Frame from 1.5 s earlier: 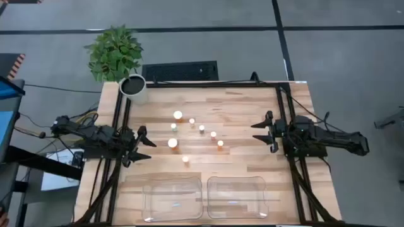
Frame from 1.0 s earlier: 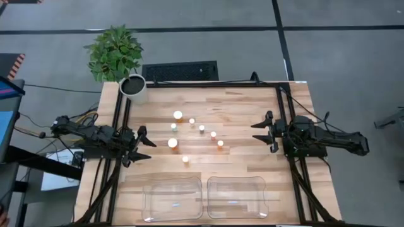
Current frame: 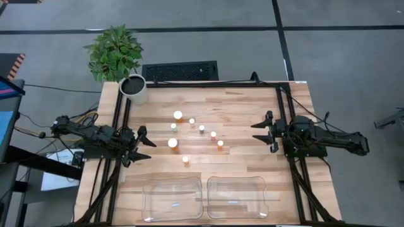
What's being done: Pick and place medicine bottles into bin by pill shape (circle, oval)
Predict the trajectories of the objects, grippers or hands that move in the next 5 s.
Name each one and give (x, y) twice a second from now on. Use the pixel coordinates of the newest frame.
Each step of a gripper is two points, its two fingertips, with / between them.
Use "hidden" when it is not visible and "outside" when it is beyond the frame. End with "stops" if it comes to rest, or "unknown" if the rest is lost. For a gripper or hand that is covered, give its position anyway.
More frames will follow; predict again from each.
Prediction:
robot's left gripper: (156, 147)/(151, 158) (157, 146)/(152, 157) (157, 145)/(152, 155) (154, 131)/(151, 141) (147, 116)/(145, 125) (169, 126)/(171, 138) (192, 140)/(192, 151) (190, 147)/(189, 158) (189, 153)/(187, 164) stops

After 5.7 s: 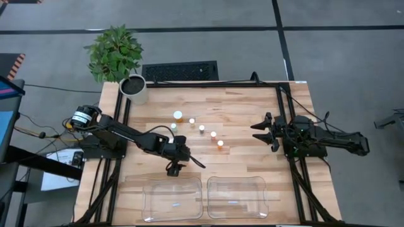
small orange pill bottle: hidden hidden hidden hidden hidden (175, 192) (161, 196) hidden hidden hidden hidden
robot's left gripper: (188, 156)/(186, 165) (187, 157)/(187, 161) (188, 156)/(188, 161) (193, 155)/(192, 161) (188, 179)/(187, 185) (176, 186)/(176, 192) (163, 194)/(164, 200) (163, 196)/(164, 202) (163, 194)/(164, 199) stops

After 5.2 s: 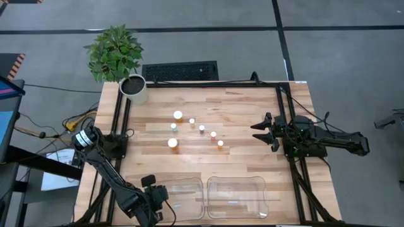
large orange pill bottle: (173, 145) (173, 145) (173, 145) (173, 145) (173, 145) (173, 145) (173, 145) (173, 145) (178, 144) (193, 146) (219, 165)
robot's left gripper: (162, 194)/(163, 200) (164, 192)/(166, 202) (167, 174)/(170, 185) (167, 135)/(170, 146) (171, 134)/(174, 147) (174, 137)/(175, 150) (174, 139)/(175, 151) (174, 139)/(175, 147) (180, 138)/(181, 146) (197, 137)/(197, 148) (224, 160)/(222, 172)

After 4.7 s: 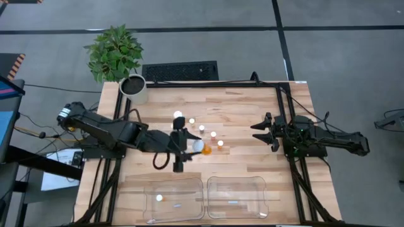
large orange pill bottle: (201, 148) (231, 177) hidden hidden hidden hidden hidden hidden (233, 196) stops
robot's left gripper: (202, 141)/(202, 152) (237, 172)/(234, 184) (246, 185)/(244, 195) (241, 190)/(238, 200) (238, 192)/(234, 201) (237, 192)/(233, 201) (239, 190)/(234, 203) (237, 173)/(232, 188) (211, 127)/(209, 143) (200, 110)/(201, 123) (205, 118)/(204, 130)

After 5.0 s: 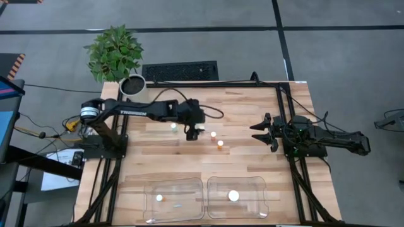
small dark pill bottle: (202, 129) (202, 129) (202, 129) (202, 129) (202, 129) (202, 129) (204, 129) (215, 134) (232, 157) hidden hidden
robot's left gripper: (205, 118)/(204, 130) (206, 120)/(205, 132) (204, 124)/(203, 135) (203, 123)/(202, 134) (202, 123)/(201, 130) (202, 124)/(202, 129) (204, 124)/(204, 129) (216, 128)/(216, 133) (232, 155)/(231, 161) (247, 175)/(245, 182) (246, 178)/(244, 184)

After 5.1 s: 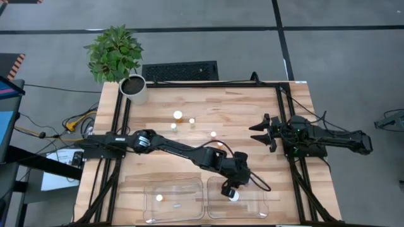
clear plastic bin: (237, 197) (237, 197) (236, 195) (236, 195) (236, 194) (236, 194) (236, 194) (236, 192) stops
robot's left gripper: (246, 179)/(244, 184) (242, 185)/(240, 190) (240, 182)/(237, 187) (239, 182)/(237, 187) (239, 182)/(236, 187) (239, 182)/(236, 187) (239, 181)/(236, 187) (241, 177)/(237, 185) (243, 174)/(239, 182) (237, 152)/(234, 162) (210, 124)/(210, 133)

